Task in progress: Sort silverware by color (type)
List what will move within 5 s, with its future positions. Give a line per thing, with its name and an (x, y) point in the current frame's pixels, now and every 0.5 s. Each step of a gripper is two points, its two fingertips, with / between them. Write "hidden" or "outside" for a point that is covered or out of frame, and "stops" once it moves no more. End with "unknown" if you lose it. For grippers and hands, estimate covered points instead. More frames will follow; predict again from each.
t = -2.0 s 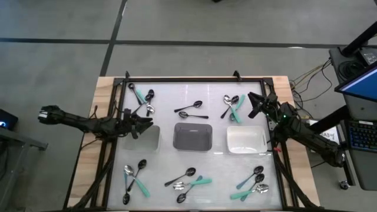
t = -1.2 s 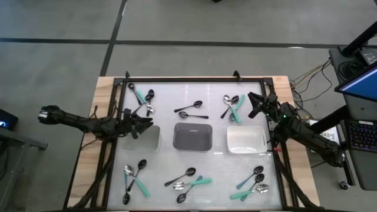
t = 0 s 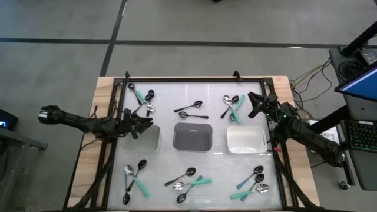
robot's right gripper: (247, 95)/(248, 94) (247, 94)/(248, 93) (247, 94)/(248, 94) (247, 94)/(248, 93) (248, 93)/(248, 93) (250, 87)/(250, 86) (245, 83)/(246, 83) (240, 89)/(241, 88) (241, 100)/(243, 98) (239, 107)/(240, 102) (239, 106)/(239, 103)

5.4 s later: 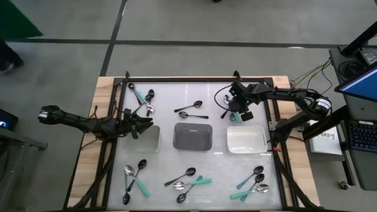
teal-handled spoon: (237, 108) (237, 108) (237, 108) (241, 108) (243, 108) (244, 107) (245, 112) (247, 118) (249, 128) (251, 138) (250, 139)
teal-handled spoon: (232, 109) (232, 109) (233, 109) (233, 108) (234, 106) (234, 101) stops
robot's right gripper: (236, 108)/(234, 105) (237, 109)/(235, 105) (238, 114)/(236, 111) (238, 113)/(238, 112) (238, 108)/(238, 108) (237, 106)/(237, 105) (239, 118)/(239, 117) (238, 123)/(238, 122) (239, 125)/(239, 124) (249, 139)/(249, 139) (246, 139)/(246, 136)

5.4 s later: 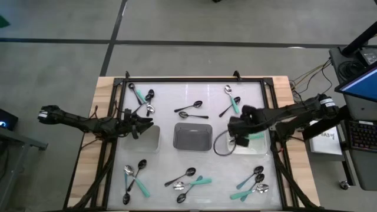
teal-handled spoon: (232, 99) (232, 99) (232, 99) (232, 99) (232, 99) (231, 100) (232, 110) (236, 131) (240, 139) (244, 143) (245, 144)
robot's right gripper: (238, 128)/(239, 123) (234, 103)/(237, 99) (234, 98)/(237, 96) (228, 98)/(231, 95) (229, 101)/(232, 99) (228, 93)/(229, 93) (229, 111)/(229, 111) (235, 131)/(235, 130) (242, 142)/(242, 142) (241, 144)/(242, 140) (220, 119)/(222, 115)

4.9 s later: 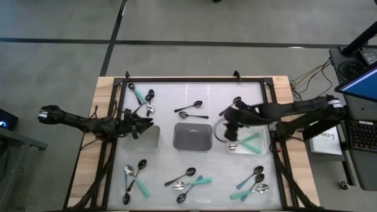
black spoon: (192, 116) (192, 116) (192, 116) (192, 116) (192, 116) (192, 116) (192, 116) (192, 115) (191, 112) (190, 116) (189, 126)
robot's right gripper: (223, 123)/(225, 119) (206, 111)/(207, 107) (197, 114)/(198, 110) (195, 117)/(195, 113) (195, 113)/(195, 110) (195, 114)/(195, 111) (196, 116)/(196, 113) (196, 116)/(196, 114) (196, 114)/(196, 114) (191, 106)/(191, 105) (188, 124)/(188, 124)

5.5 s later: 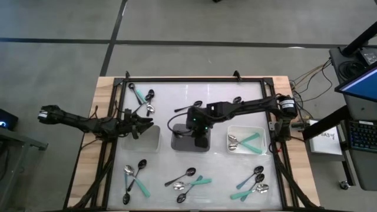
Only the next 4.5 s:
black spoon: (188, 135) (188, 137) (191, 144) stops
teal-handled spoon: (192, 184) (192, 184) (192, 184) (192, 184) (192, 184) (192, 184) (192, 184) (193, 187) (192, 192) (192, 192)
robot's right gripper: (192, 136)/(192, 136) (193, 137)/(193, 136) (197, 143)/(198, 139) (199, 158)/(199, 155) (198, 167)/(197, 164) (198, 184)/(197, 180) (194, 178)/(193, 175) (193, 181)/(193, 178) (191, 186)/(190, 182) (193, 194)/(193, 190)

